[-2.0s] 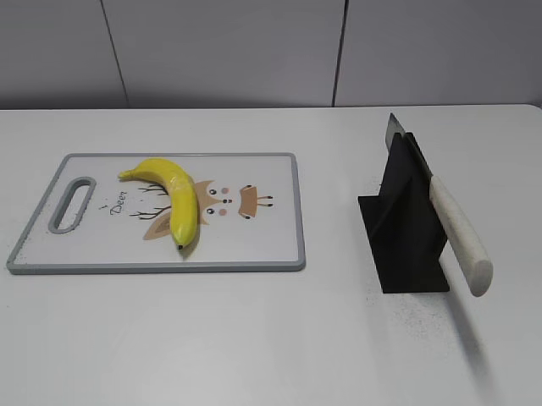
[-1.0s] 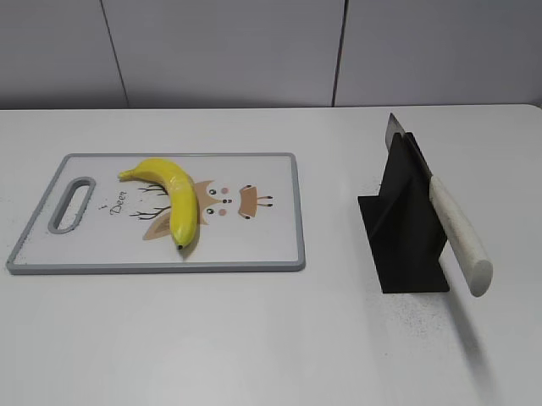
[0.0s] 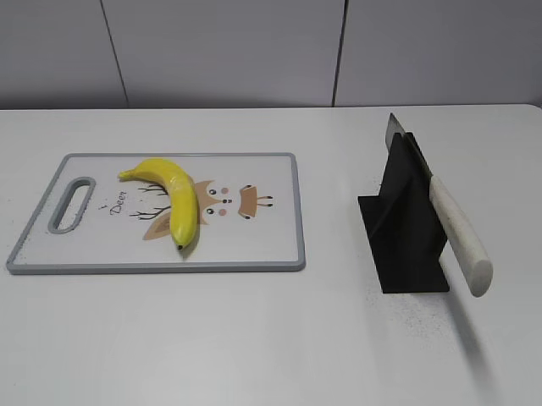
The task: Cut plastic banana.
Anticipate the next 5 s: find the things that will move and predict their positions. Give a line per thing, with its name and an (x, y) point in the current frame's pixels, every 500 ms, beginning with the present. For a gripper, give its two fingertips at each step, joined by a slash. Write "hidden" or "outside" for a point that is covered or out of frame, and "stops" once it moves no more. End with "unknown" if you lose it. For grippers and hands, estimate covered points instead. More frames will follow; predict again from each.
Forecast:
knife with white handle: (438, 196) (438, 196) (438, 196) (438, 196) (438, 196) (439, 198) (450, 188) (456, 136) (444, 55) (390, 31) (323, 32)
robot's right gripper: outside outside outside (456, 233)/(511, 227) (424, 249)/(467, 246) (431, 254)/(447, 254) (441, 253)/(458, 253) (462, 197)/(479, 197) (463, 99)/(480, 98) (440, 67)/(451, 59) (365, 58)/(371, 50)

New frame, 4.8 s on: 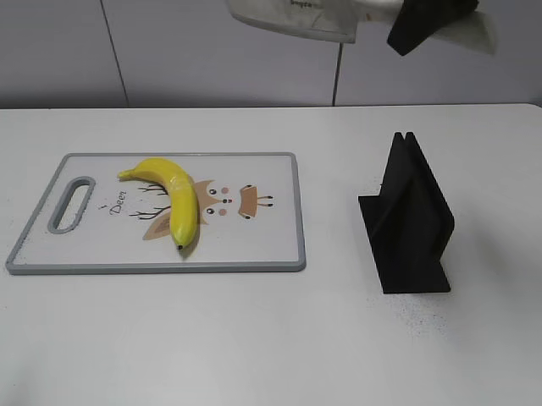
knife with white handle: (357, 17) (282, 50) (253, 65) (223, 80) (205, 87) (201, 88) (206, 122) (216, 162) (214, 145) (211, 108) (238, 77)
robot's left gripper: outside outside (39, 9)/(38, 52) (107, 85)/(99, 122) (111, 81)/(106, 117) (113, 107)/(112, 109) (123, 133)/(123, 134) (149, 183)/(149, 184) (141, 159)/(141, 160) (129, 111)/(128, 130) (96, 22)/(119, 65)
robot's right gripper: (393, 49)/(401, 41) (329, 76)/(333, 67) (305, 105)/(305, 95) (278, 102)/(278, 92) (271, 101)/(271, 91) (266, 96)/(266, 86) (268, 128)/(268, 119) (277, 187)/(277, 179) (277, 157)/(277, 149) (276, 121)/(276, 112) (280, 101)/(281, 93)

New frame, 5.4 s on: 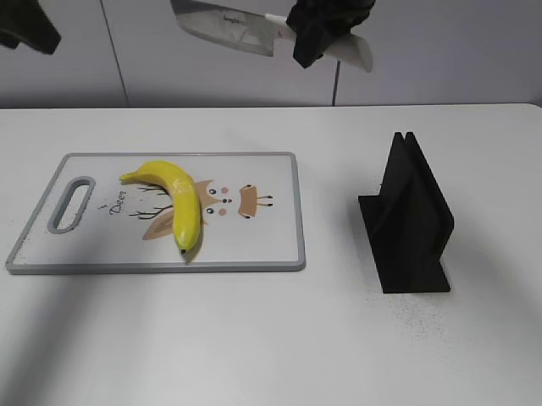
knife with white handle: (269, 35) (331, 53) (392, 71) (437, 102) (467, 140) (474, 164) (467, 165) (459, 167) (453, 177) (447, 189) (442, 200)
robot's left gripper: (13, 32)/(52, 52) outside outside outside stops
robot's right gripper: (300, 66)/(308, 60) (323, 43)/(336, 40) (395, 87)/(411, 84) (445, 140)/(462, 138) (477, 175)/(496, 174) (479, 206)/(498, 207) (482, 188)/(501, 189) (457, 199)/(474, 199) (439, 218)/(456, 219) (429, 237)/(464, 239) (442, 201)/(507, 192)

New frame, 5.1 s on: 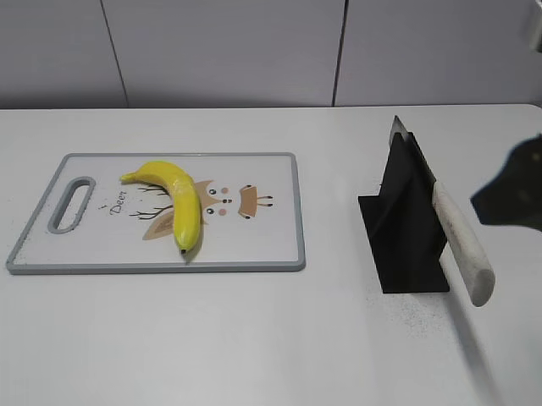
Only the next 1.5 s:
robot's right gripper: (473, 205)/(537, 187) outside outside outside

